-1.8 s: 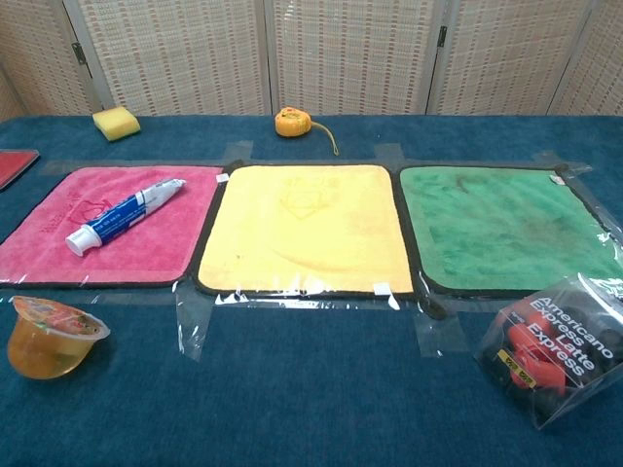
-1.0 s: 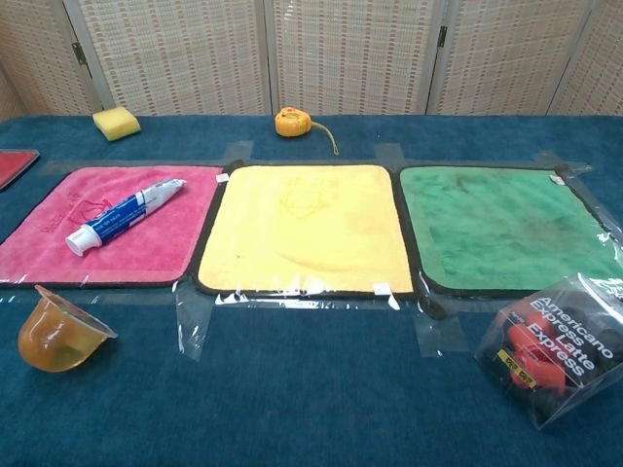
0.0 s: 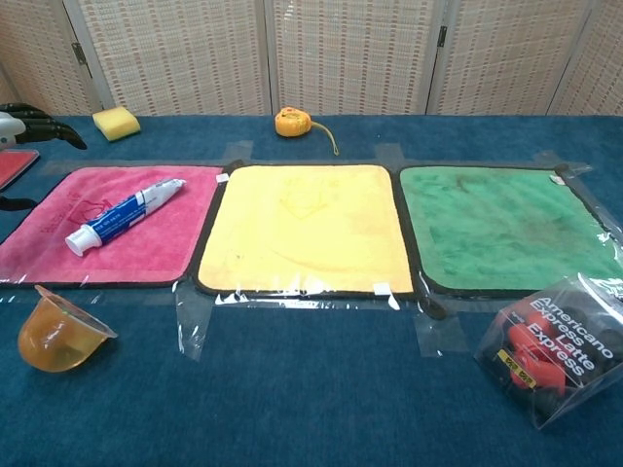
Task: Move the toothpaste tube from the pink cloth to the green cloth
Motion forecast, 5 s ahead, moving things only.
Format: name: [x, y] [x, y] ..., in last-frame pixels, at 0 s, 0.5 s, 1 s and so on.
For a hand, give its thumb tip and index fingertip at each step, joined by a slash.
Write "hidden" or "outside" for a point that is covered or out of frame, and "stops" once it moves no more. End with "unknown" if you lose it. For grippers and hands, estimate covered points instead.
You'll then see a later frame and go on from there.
blue and white toothpaste tube: [123, 216] [123, 216] [123, 216] [135, 215] [156, 213] [170, 211] [169, 211] [178, 210] [211, 211] [253, 218] [266, 223]
left robot hand: [36, 204]/[85, 148] [46, 213]/[99, 160] [71, 222]/[124, 173] [100, 224]/[158, 179] [151, 229]/[209, 182] [185, 223]/[239, 171] [149, 214]/[198, 166] [143, 209]/[182, 172] [189, 207]/[225, 174] [246, 211]/[286, 175] [228, 209]/[271, 171]

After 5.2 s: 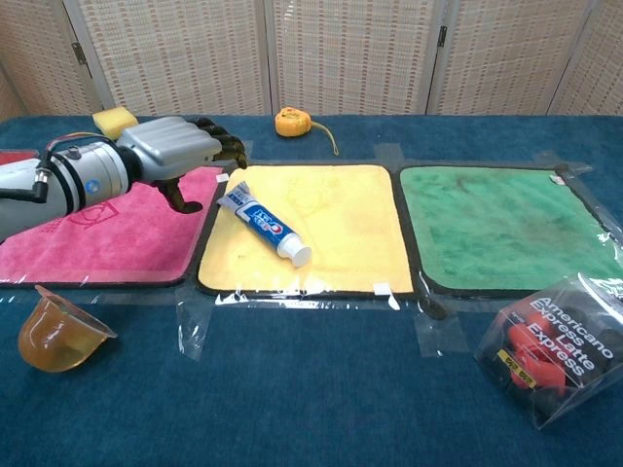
blue and white toothpaste tube: [265, 224] [265, 224] [281, 225] [291, 228] [291, 228] [291, 228] [291, 228] [291, 228] [291, 228] [294, 227] [317, 221]
left robot hand: [201, 206]/[244, 168] [221, 233]/[269, 191] [270, 231]/[315, 186] [303, 217]/[348, 164] [203, 155]/[236, 101] [80, 130]/[105, 76] [0, 125]/[19, 68] outside outside outside outside
right robot hand: outside outside outside outside outside outside [557, 186]/[507, 137] [411, 220]/[347, 187] [319, 231]/[280, 224] [287, 243]/[260, 245] [320, 234]/[296, 237]

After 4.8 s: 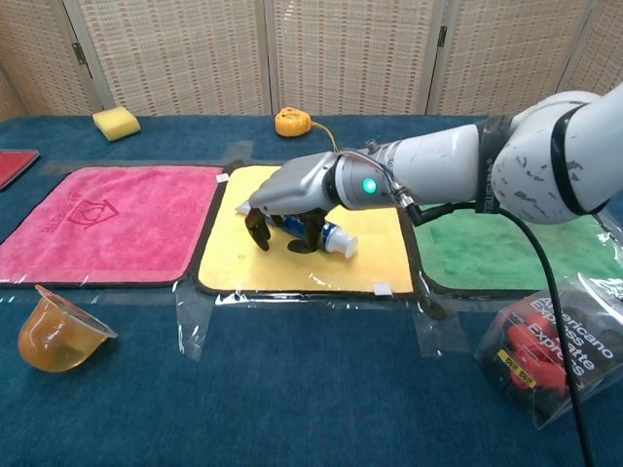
blue and white toothpaste tube: [299, 227] [345, 213] [373, 205] [373, 205] [389, 201] [401, 197] [403, 197] [403, 197] [424, 205] [460, 222] [472, 230]
right robot hand: [289, 246]/[266, 249] [365, 216]/[342, 219] [393, 197]/[369, 198] [369, 198]/[346, 200] [401, 203]/[378, 206] [439, 186]/[403, 184] [421, 168]/[382, 166] [385, 172]/[358, 177] [406, 181]/[383, 187] [464, 188]/[438, 198] [479, 190]/[447, 203]

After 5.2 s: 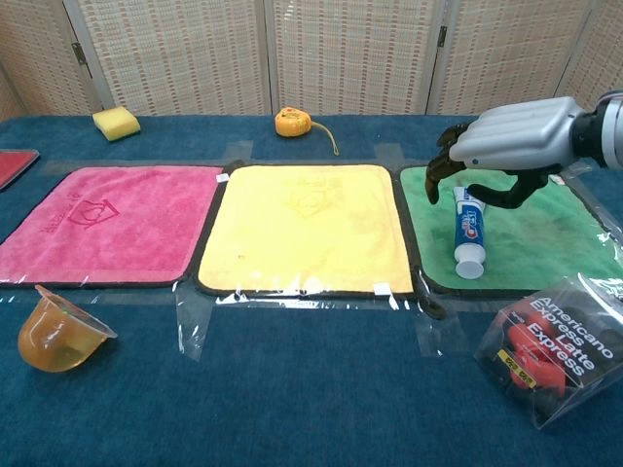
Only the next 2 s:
blue and white toothpaste tube: [469, 230] [469, 230] [480, 219] stops
right robot hand: [469, 190]/[434, 202] [480, 250]/[443, 265] [523, 240]/[487, 253] [536, 218]/[497, 229] outside

